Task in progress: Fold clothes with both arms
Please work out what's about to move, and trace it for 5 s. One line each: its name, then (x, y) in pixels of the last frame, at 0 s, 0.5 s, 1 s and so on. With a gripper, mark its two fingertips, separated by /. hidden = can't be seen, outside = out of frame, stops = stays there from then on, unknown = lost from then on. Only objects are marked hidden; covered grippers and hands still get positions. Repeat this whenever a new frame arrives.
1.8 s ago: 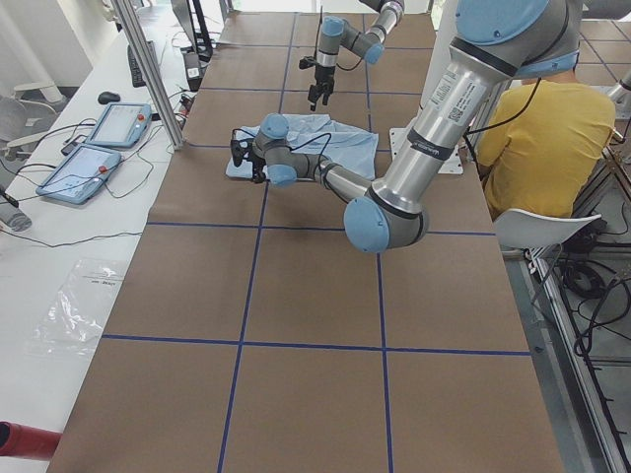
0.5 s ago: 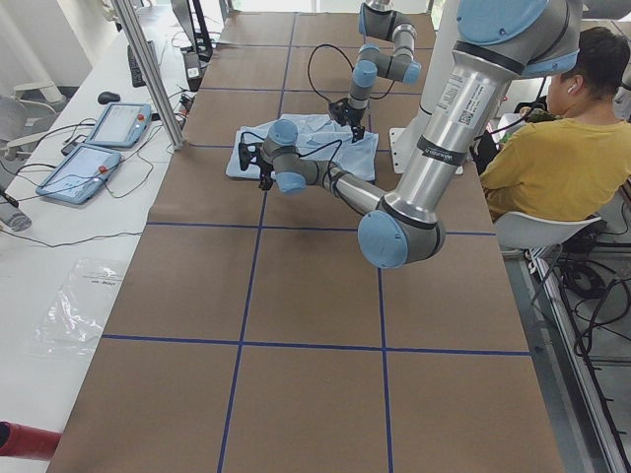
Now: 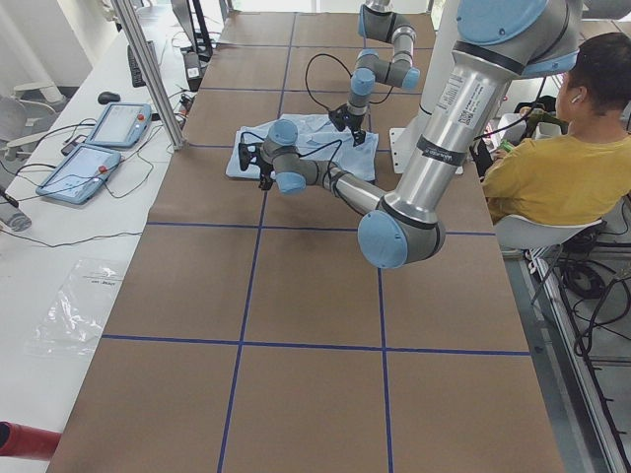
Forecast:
robot's left gripper: (261, 186)/(258, 164) (261, 186)/(258, 163) (260, 185)/(258, 162) (260, 182)/(258, 159) (264, 184)/(262, 160) (267, 185)/(265, 161) (268, 185)/(265, 162) (268, 184)/(265, 160) (270, 178)/(267, 154) (271, 173)/(269, 149) (274, 168)/(271, 145)
robot's right gripper: (355, 145)/(343, 130) (354, 142)/(343, 127) (354, 122)/(343, 107) (354, 111)/(342, 96) (351, 118)/(339, 103) (352, 132)/(341, 117) (360, 136)/(348, 122) (361, 136)/(349, 121) (356, 133)/(345, 119) (352, 123)/(341, 108) (357, 107)/(348, 92)

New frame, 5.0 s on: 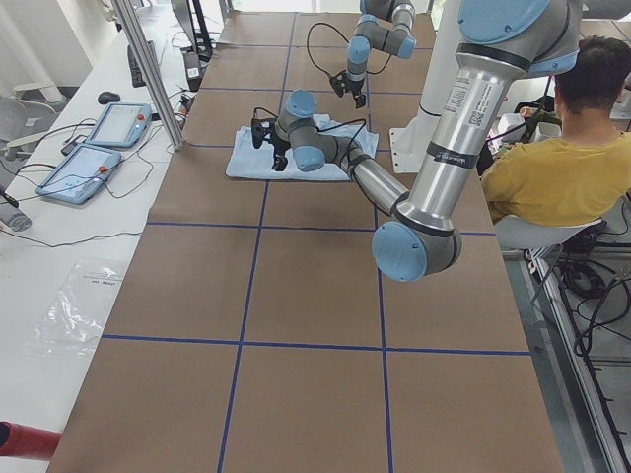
robot's right gripper: (358, 107)/(348, 93) (347, 122)/(337, 108) (337, 138)/(327, 123) (336, 139)/(326, 124) (339, 130)/(329, 116) (346, 111)/(337, 97) (347, 108)/(340, 94) (353, 123)/(358, 110) (354, 131)/(369, 126) (356, 133)/(371, 130) (358, 135)/(373, 132)

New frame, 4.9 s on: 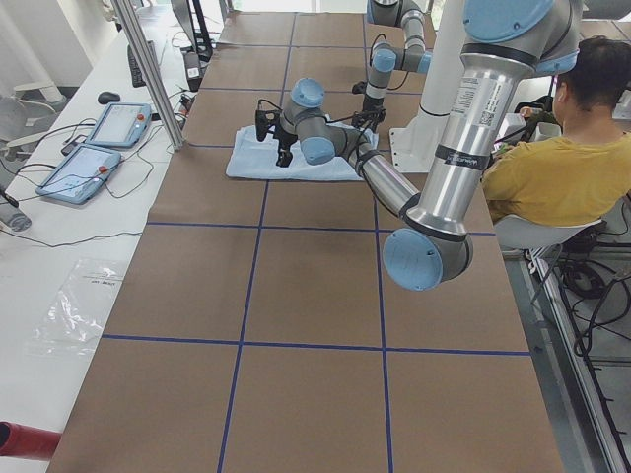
robot's left gripper: (278, 164)/(275, 140) (278, 164)/(275, 140) (278, 164)/(275, 140) (277, 164)/(275, 140) (277, 164)/(274, 140) (280, 162)/(276, 138) (312, 150)/(304, 127) (352, 159)/(340, 140) (378, 174)/(365, 159) (378, 176)/(368, 165) (378, 179)/(368, 168)

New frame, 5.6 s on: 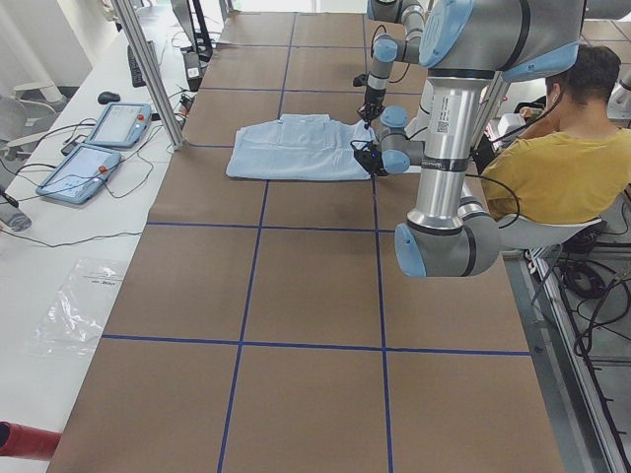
light blue shirt: (303, 150) (301, 147) (296, 146) (291, 147) (286, 148) (281, 148) stops
robot's left gripper: (373, 177)/(369, 173) (372, 161)/(372, 161) (370, 132)/(370, 132) (337, 133)/(337, 132) (301, 137)/(300, 137) (262, 148)/(262, 148) (245, 160)/(245, 159) (239, 171)/(236, 165) (235, 177)/(232, 168) (231, 211)/(232, 201) (217, 265)/(231, 240)
robot's right gripper: (366, 128)/(367, 128) (367, 128)/(367, 127) (363, 110)/(363, 110) (334, 100)/(334, 100) (301, 108)/(302, 108) (269, 115)/(269, 115) (254, 121)/(254, 121) (248, 125)/(253, 123) (237, 109)/(251, 102) (249, 75)/(259, 67) (271, 38)/(275, 30)

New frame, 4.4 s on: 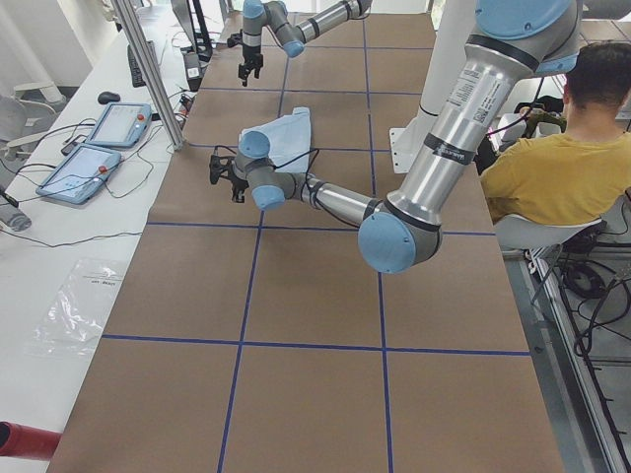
robot's left gripper: (235, 199)/(235, 190) (217, 246)/(226, 228) (225, 301)/(242, 271) (232, 312)/(250, 282) (225, 307)/(243, 278) (240, 297)/(257, 267) (256, 300)/(271, 269) (271, 300)/(286, 269) (276, 310)/(289, 278) (274, 310)/(288, 278) (270, 310)/(285, 278)
robot's right gripper: (246, 86)/(257, 79) (265, 47)/(270, 40) (281, 15)/(282, 7) (290, 8)/outside (300, 14)/(300, 5) (301, 15)/(299, 6) (303, 13)/(301, 4) (308, 15)/(306, 6) (312, 16)/(310, 7) stops

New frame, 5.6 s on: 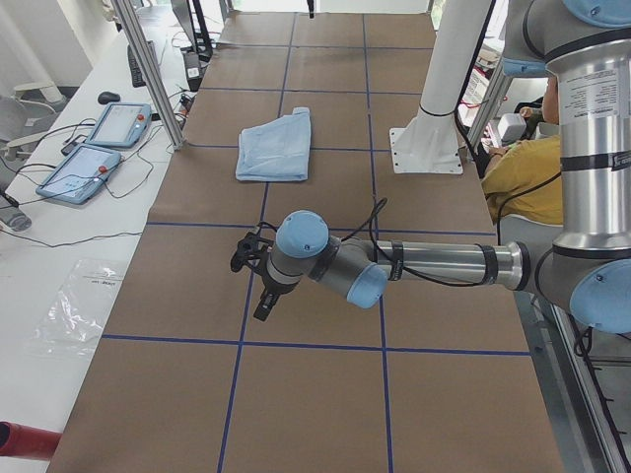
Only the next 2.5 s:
reacher tool with white claw: hidden hidden hidden (524, 81) (537, 72) (478, 68)
robot's left gripper: (261, 312)/(278, 281) (258, 306)/(276, 275) (251, 297)/(270, 268) (238, 282)/(260, 256) (223, 272)/(248, 248) (221, 270)/(246, 247)

